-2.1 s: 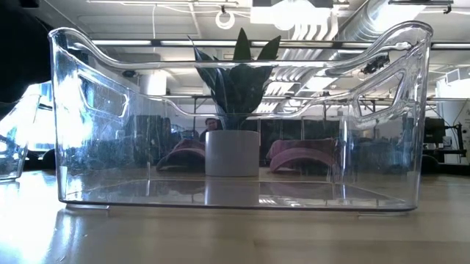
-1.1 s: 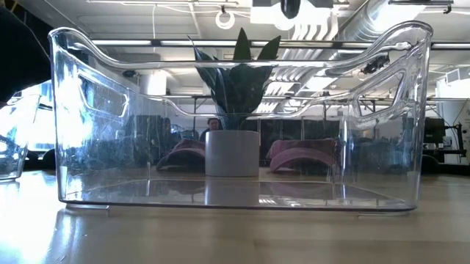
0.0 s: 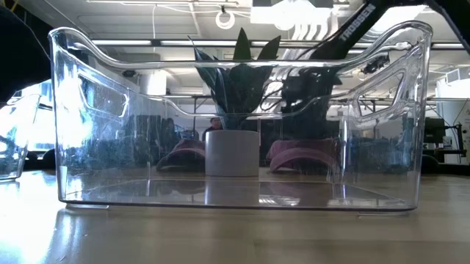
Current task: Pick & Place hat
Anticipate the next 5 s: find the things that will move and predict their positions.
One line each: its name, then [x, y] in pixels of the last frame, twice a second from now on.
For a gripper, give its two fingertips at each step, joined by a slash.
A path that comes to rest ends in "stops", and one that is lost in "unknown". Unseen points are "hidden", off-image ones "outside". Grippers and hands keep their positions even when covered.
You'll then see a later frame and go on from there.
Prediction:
maroon baseball cap: [303, 155] [303, 155] [303, 155] [303, 155] [303, 155] [302, 155] [307, 139] [316, 112] [325, 84] [333, 70] [342, 65]
robot's left gripper: outside outside outside outside outside outside outside outside outside outside [304, 15]/outside
robot's right gripper: [301, 156]/[304, 158] [304, 128]/[304, 128] [328, 94]/[327, 101] [337, 139]/[324, 133] [318, 167]/[307, 151] [303, 161]/[301, 146] [299, 134]/[299, 133] [320, 67]/[320, 66] [323, 19]/[323, 19] stops

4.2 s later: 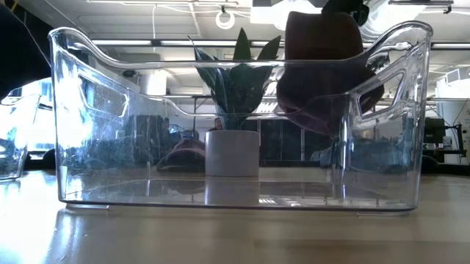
maroon baseball cap: [328, 73] [337, 68] [346, 63] [347, 52] [322, 34] [319, 30] [361, 14] [405, 60] [416, 143] [410, 150] [404, 150]
robot's left gripper: outside [290, 1]/outside [309, 16]/[316, 7] [309, 4]/[310, 4] outside outside outside outside outside outside outside
robot's right gripper: [322, 14]/[322, 14] [323, 15]/[323, 15] [323, 15]/[323, 15] outside outside outside outside [389, 40]/[389, 42] [377, 129]/[378, 130] [363, 119]/[368, 127] [376, 33]/[371, 45]

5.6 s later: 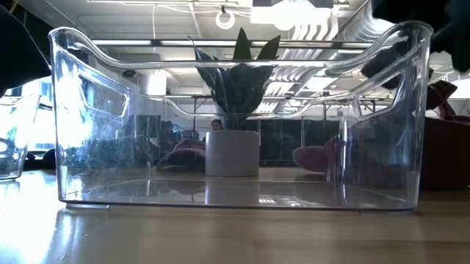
maroon baseball cap: [404, 150] [406, 121] [389, 149] [366, 150] [353, 155] [376, 158] [392, 159] [392, 160] [391, 161] [391, 161] [375, 155]
robot's right gripper: [458, 74]/[413, 98] [420, 39]/[416, 44] [355, 145]/[355, 145] [356, 153]/[355, 151] [364, 122]/[362, 128] [403, 163]/[403, 163] [393, 161]/[393, 162] [393, 136]/[393, 136] [416, 165]/[416, 165] [372, 170]/[372, 170] [349, 130]/[350, 130]

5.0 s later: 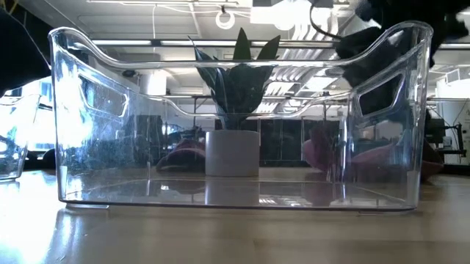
maroon baseball cap: [375, 155] [377, 157] [377, 157] [375, 158] [373, 158] [374, 158] [372, 159] [370, 159] [366, 146] [363, 129] [361, 111]
robot's right gripper: [349, 130]/[350, 130] [399, 178]/[399, 178] [396, 142]/[396, 142] [401, 149]/[401, 149] [391, 171]/[391, 171] [403, 178]/[403, 178] [401, 125]/[405, 125] [397, 161]/[404, 161] [378, 118]/[380, 118] [385, 145]/[386, 145] [380, 84]/[381, 84]

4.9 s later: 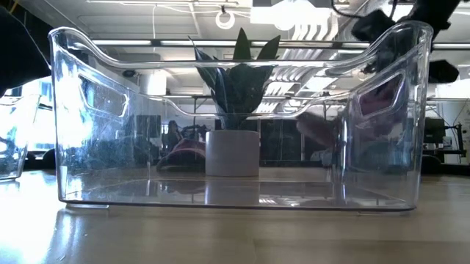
maroon baseball cap: [360, 116] [364, 90] [363, 60] [344, 26] [332, 15] [345, 26] [352, 40] [349, 42] [329, 29] [319, 19] [316, 14]
robot's left gripper: outside outside outside outside outside outside outside outside outside outside outside/[340, 4]
robot's right gripper: [374, 96]/[375, 97] [375, 29]/[375, 29] [369, 42]/[369, 43] [367, 4]/[367, 5] outside [382, 8]/[383, 9] [371, 23]/[371, 25] [380, 39]/[380, 40] [349, 9]/[349, 10] outside outside

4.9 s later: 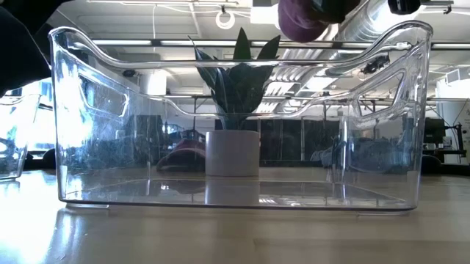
maroon baseball cap: [314, 12] [322, 18] [329, 24] [319, 19] [304, 10] [274, 14] [182, 66] [121, 79] [117, 88] stops
robot's left gripper: outside/[341, 6] outside outside outside outside outside outside outside outside outside outside
robot's right gripper: outside outside outside outside/[352, 8] outside/[355, 7] [352, 3]/[353, 13] [351, 4]/[351, 13] [350, 4]/[350, 14] [351, 2]/[350, 12] outside/[351, 9] outside/[352, 2]

